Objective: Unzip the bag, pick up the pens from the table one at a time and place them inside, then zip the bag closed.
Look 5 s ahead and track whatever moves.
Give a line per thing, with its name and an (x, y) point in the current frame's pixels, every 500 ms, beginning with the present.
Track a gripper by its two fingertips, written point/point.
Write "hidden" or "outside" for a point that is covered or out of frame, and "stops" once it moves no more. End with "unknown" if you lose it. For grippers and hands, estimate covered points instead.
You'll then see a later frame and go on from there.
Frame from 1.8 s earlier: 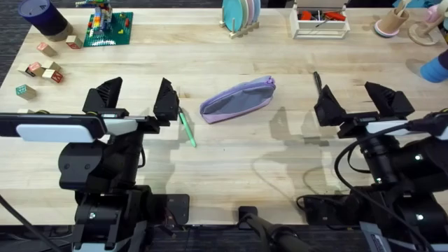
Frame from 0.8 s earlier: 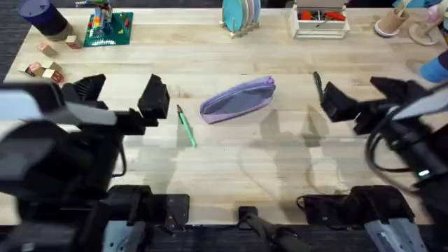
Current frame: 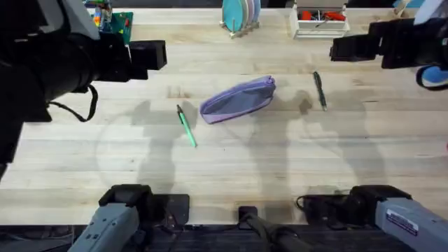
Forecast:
robot's left gripper: (107, 46)/(154, 48) (156, 59)/(188, 90) (175, 67)/(198, 107) (182, 71)/(199, 111) (188, 76)/(202, 110) (203, 85)/(213, 110) (216, 96)/(221, 113) (219, 102)/(219, 102) stops
robot's right gripper: (338, 50)/(379, 47) (338, 50)/(380, 45) (338, 51)/(380, 43) (339, 46)/(382, 38) (339, 46)/(382, 38) (339, 46)/(382, 38) (339, 46)/(382, 38) (337, 47)/(378, 39) (312, 50)/(341, 47) (297, 58)/(321, 68) (282, 68)/(301, 81)

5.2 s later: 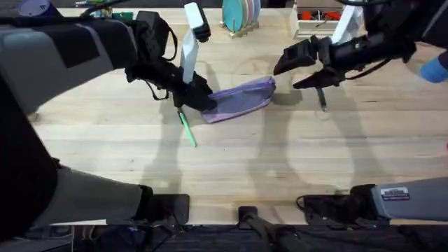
robot's right gripper: (279, 71)/(297, 84) (271, 72)/(285, 82) (268, 72)/(281, 82) (260, 76)/(274, 84) (263, 78)/(272, 83) (268, 81)/(269, 82) (270, 84)/(270, 84) (276, 79)/(276, 79) (264, 84)/(264, 84) (256, 84)/(257, 84) (248, 78)/(248, 78)

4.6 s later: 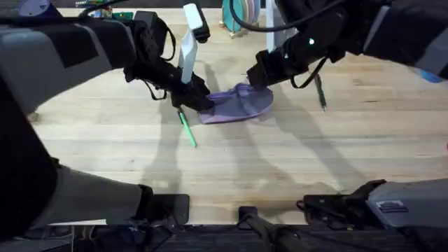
robot's right gripper: (256, 82)/(257, 82) (245, 78)/(245, 78) (232, 78)/(232, 78) (224, 76)/(224, 76) (218, 77)/(219, 77) (216, 81)/(222, 78) (215, 96)/(246, 83) (245, 67)/(279, 62) (259, 78)/(294, 74) (252, 85)/(285, 86) (255, 83)/(296, 80)

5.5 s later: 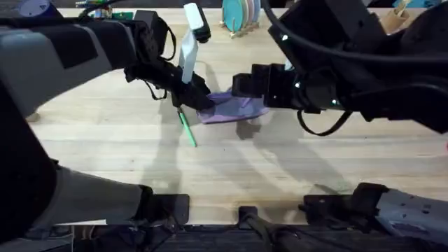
robot's right gripper: (249, 90)/(289, 93) (247, 88)/(286, 94) (243, 91)/(280, 98) (234, 95)/(268, 101) (235, 90)/(268, 97) (236, 90)/(268, 97) (242, 90)/(263, 95) (257, 94)/(261, 95) (261, 90)/(262, 90) (258, 84)/(258, 84) (242, 86)/(242, 86)

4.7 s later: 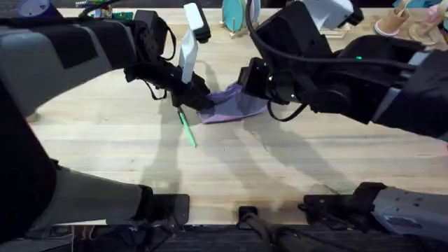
purple mesh zipper pouch: (236, 102) (235, 104) (235, 103) (234, 103) (232, 102) (230, 102) stops
robot's left gripper: (217, 101)/(217, 101) (216, 101)/(216, 101) (216, 101)/(216, 101) (217, 101)/(217, 101) (214, 99)/(214, 99) (210, 98)/(210, 98) (206, 99)/(206, 99) stops
robot's right gripper: (250, 83)/(250, 83) (239, 89)/(239, 89) (235, 86)/(235, 86) (240, 85)/(240, 85) (253, 79)/(253, 79) (238, 86)/(238, 86) (221, 89)/(221, 89) (210, 93)/(210, 93) (180, 105)/(180, 105) (173, 117)/(173, 117) (186, 97)/(222, 72)

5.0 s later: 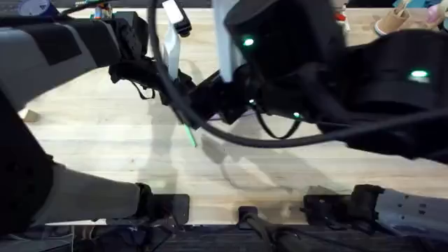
robot's left gripper: (206, 98)/(206, 98) (207, 97)/(207, 98) (208, 97)/(208, 97) (212, 94)/(212, 94) (214, 90)/(214, 90) (214, 90)/(214, 90) (214, 94)/(214, 94) stops
robot's right gripper: (186, 97)/(222, 72) (215, 74)/(252, 54) (242, 50)/(275, 39) (233, 79)/(255, 53) (226, 78)/(244, 52) (234, 84)/(254, 58) (235, 83)/(254, 57) (225, 91)/(242, 64) (223, 90)/(240, 63) (226, 93)/(237, 76) (232, 84)/(233, 83)

